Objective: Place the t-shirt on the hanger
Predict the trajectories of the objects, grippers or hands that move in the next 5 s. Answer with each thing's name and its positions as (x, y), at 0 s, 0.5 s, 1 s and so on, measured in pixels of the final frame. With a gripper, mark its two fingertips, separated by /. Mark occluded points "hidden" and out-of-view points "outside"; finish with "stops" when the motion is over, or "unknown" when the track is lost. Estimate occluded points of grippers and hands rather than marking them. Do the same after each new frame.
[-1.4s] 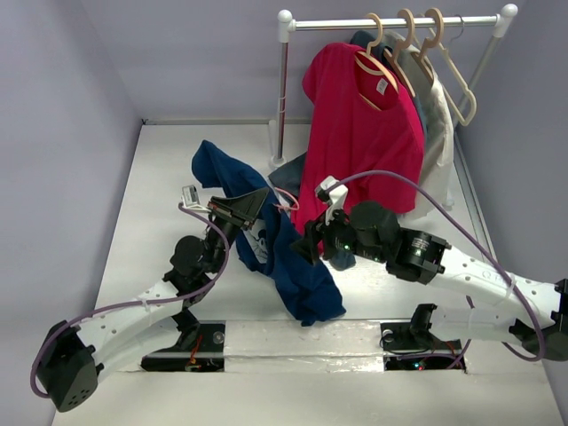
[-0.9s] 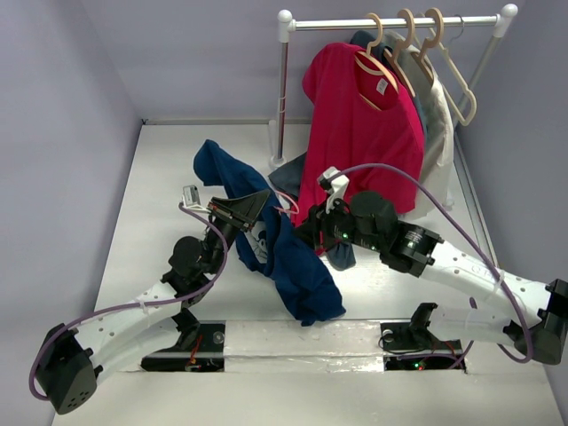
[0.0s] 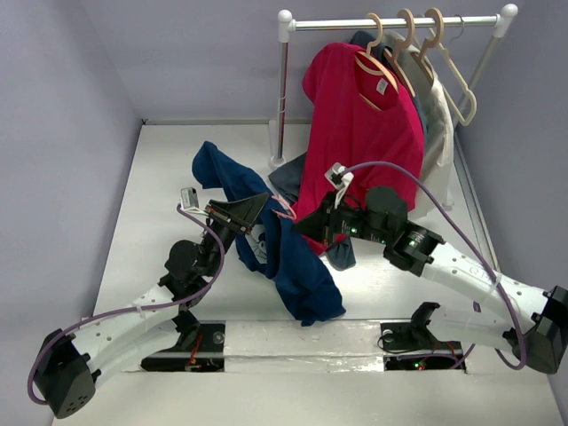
blue printed t-shirt: (271, 239) (273, 238) (277, 238) (276, 244) (275, 245) (276, 245) (276, 245) (278, 245) (291, 242) (335, 220) (354, 224)
pink hanger: (261, 205) (263, 206) (266, 206) (266, 215) (264, 216) (264, 216) (264, 214) (268, 211) (288, 202) (350, 175) (366, 175)
robot's left gripper: (265, 193)/(265, 193) (269, 197)/(269, 197) (278, 201)/(278, 201) (267, 203)/(267, 203) (263, 201)/(263, 201) (265, 201)/(265, 201) (265, 201)/(265, 201) (262, 199)/(262, 199) (229, 180)/(238, 172) (232, 183)/(253, 181) (267, 160)/(277, 162)
robot's right gripper: (292, 226)/(292, 226) (292, 187)/(292, 187) (287, 186)/(287, 186) (301, 203)/(316, 194) (315, 274)/(331, 260) (311, 271)/(320, 263) (297, 251)/(302, 247) (288, 238)/(290, 237) (314, 228)/(316, 227) (381, 203)/(383, 202) (392, 212)/(393, 210)

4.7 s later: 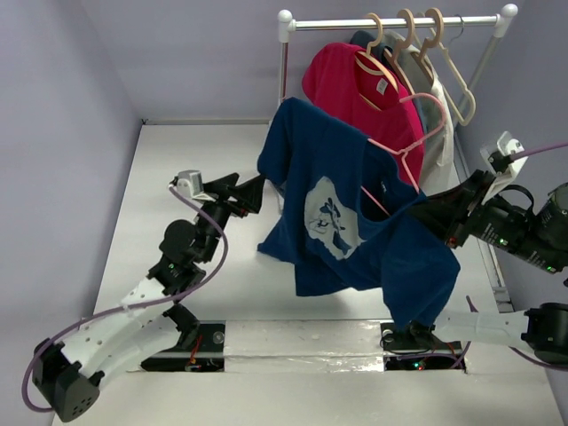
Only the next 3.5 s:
blue printed t-shirt: (353, 211) (354, 231) (345, 229) (335, 209) (326, 175) stops
pink hanger: (377, 164) (360, 180) (348, 170) (352, 125) (344, 79) (332, 76) (329, 80) (328, 80)
robot's left gripper: (239, 173)/(262, 175) (270, 157)/(270, 157) (227, 161)/(244, 158) (220, 185)/(240, 185) (221, 194)/(241, 196) (223, 196)/(242, 198) (218, 197)/(240, 198) (191, 186)/(219, 187)
robot's right gripper: (402, 200)/(404, 199) (394, 213)/(395, 211) (383, 199)/(385, 197) (371, 151)/(373, 150) (359, 91)/(362, 90) (344, 91)/(346, 91) (341, 120)/(377, 116) (406, 192)/(436, 189)

